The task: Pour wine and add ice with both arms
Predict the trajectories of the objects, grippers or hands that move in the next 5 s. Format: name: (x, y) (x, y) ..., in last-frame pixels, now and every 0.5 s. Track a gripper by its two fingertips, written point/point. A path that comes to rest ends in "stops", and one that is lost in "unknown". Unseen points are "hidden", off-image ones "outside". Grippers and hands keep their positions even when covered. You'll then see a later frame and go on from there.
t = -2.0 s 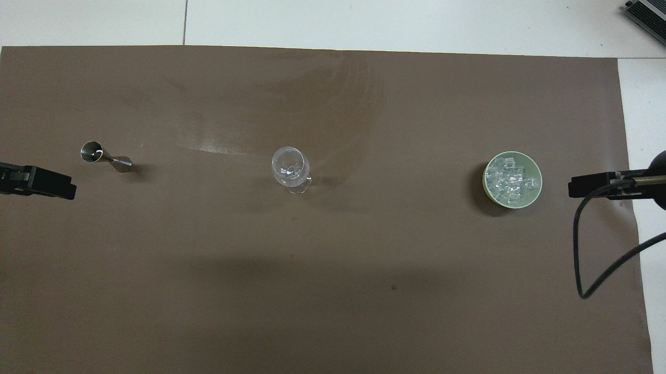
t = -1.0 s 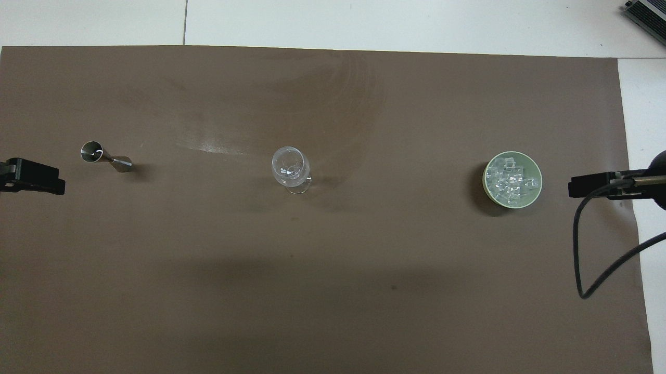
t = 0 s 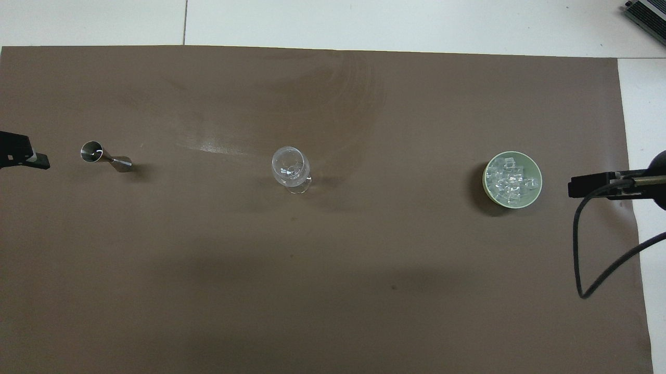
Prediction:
robot's left gripper: (36, 161)/outside (34, 161)/outside (23, 164)/outside (39, 169)/(22, 207) (39, 169)/(29, 213) (47, 167)/(47, 211) (62, 157)/(66, 198) (70, 150)/(76, 189) (85, 144)/(91, 181) (90, 139)/(97, 175) (96, 137)/(102, 172)

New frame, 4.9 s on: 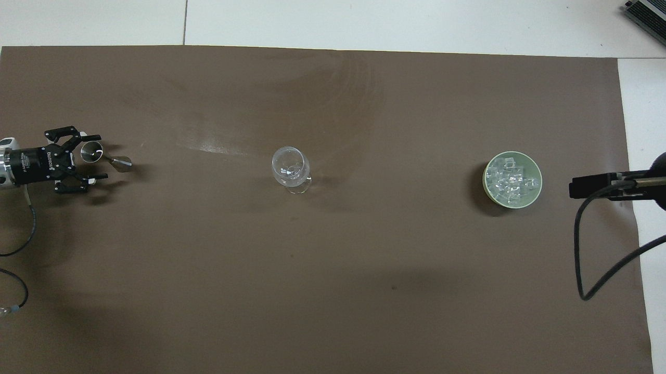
robot's left gripper: (95, 137)/(101, 172) (95, 137)/(102, 172) (97, 137)/(103, 172) (99, 138)/(104, 174) (102, 137)/(108, 173) (106, 140)/(110, 176) (106, 142)/(111, 178) (109, 145)/(112, 175) stops

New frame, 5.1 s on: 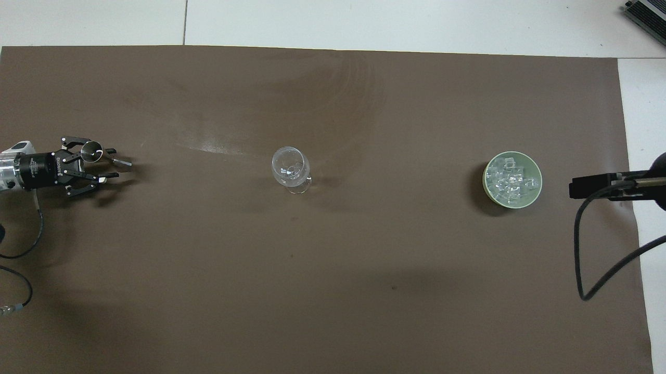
robot's left gripper: (110, 150)/(112, 172) (110, 150)/(112, 172) (110, 151)/(112, 170) (110, 154)/(112, 167) (111, 155)/(112, 165) (111, 156)/(112, 165) (109, 155)/(110, 164) (108, 154)/(110, 163) (111, 152)/(112, 161) (112, 149)/(113, 157) (111, 141)/(112, 150)

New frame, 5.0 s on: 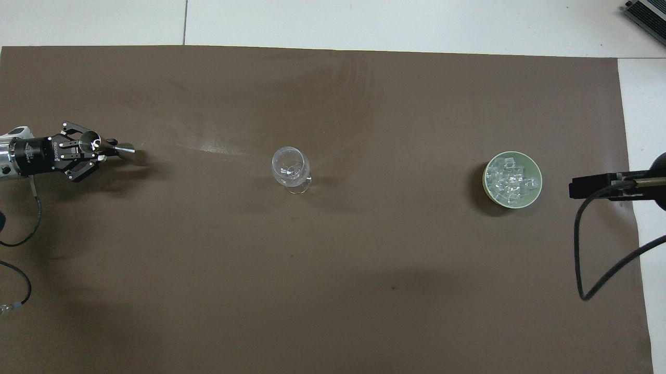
metal jigger: (106, 145) (114, 135) (127, 129) (139, 115) (164, 99) (198, 95) (217, 103) (222, 109) (235, 116) (243, 120) (251, 127)
robot's left gripper: (111, 141)/(112, 150) (119, 130)/(120, 140) (132, 123)/(133, 133) (144, 111)/(145, 121) (169, 96)/(170, 106) (202, 92)/(203, 102) (220, 100)/(221, 110) (225, 106)/(227, 116) (234, 113)/(235, 124) (239, 117)/(241, 128) (247, 124)/(249, 134)

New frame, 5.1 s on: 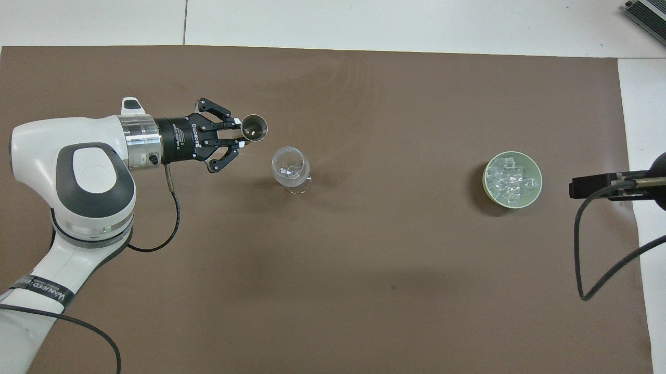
metal jigger: (253, 129) (258, 133) (259, 135) (263, 138) (263, 139) (265, 138) stops
robot's left gripper: (248, 125)/(250, 135) (252, 128)/(254, 139) (253, 128)/(255, 139) (257, 129)/(259, 139) (254, 127)/(256, 138) (258, 127)/(260, 137) stops

